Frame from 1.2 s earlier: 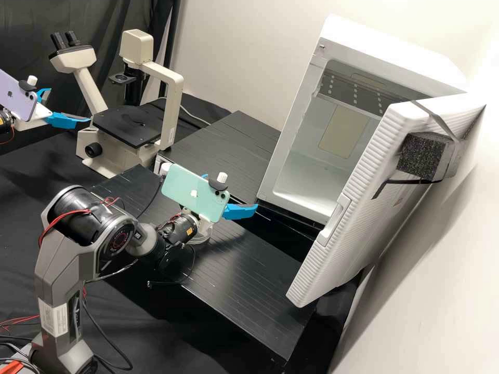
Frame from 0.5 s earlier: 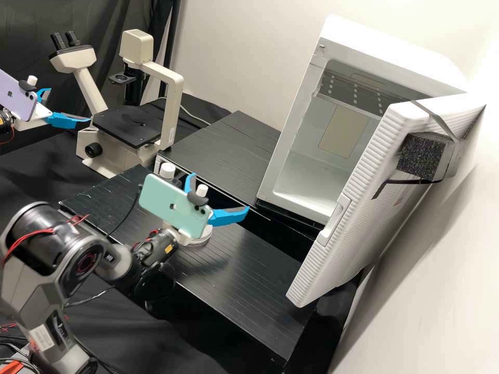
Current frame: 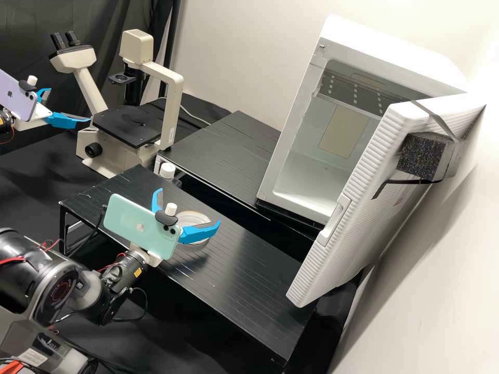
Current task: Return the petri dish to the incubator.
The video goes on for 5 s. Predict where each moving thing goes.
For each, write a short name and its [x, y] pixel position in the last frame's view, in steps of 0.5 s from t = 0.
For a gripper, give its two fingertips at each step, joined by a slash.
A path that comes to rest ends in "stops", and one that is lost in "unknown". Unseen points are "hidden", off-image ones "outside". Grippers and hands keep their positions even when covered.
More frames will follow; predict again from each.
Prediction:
clear petri dish: [193, 228] [193, 228] [193, 228] [193, 228] [193, 228] [194, 227] [195, 226] [232, 230] [278, 218] [314, 192] [327, 187]
robot's right gripper: [217, 226]/[160, 194] [222, 235]/[169, 200] [216, 245]/[164, 211] [216, 247]/[170, 216] [213, 243]/[177, 217] [213, 242]/[177, 216] [214, 241]/[177, 215] [244, 252]/[207, 223] [297, 234]/[261, 203] [334, 203]/[298, 174] [351, 202]/[316, 175]

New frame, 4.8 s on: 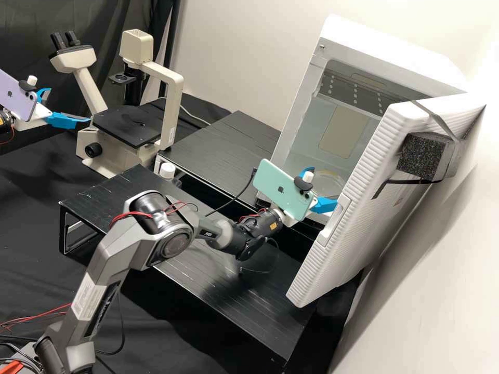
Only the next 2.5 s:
robot's right gripper: [347, 198]/[312, 171] [351, 203]/[318, 178] [352, 199]/[318, 176] [356, 206]/[312, 175] [357, 208]/[312, 176] [346, 216]/[300, 183]

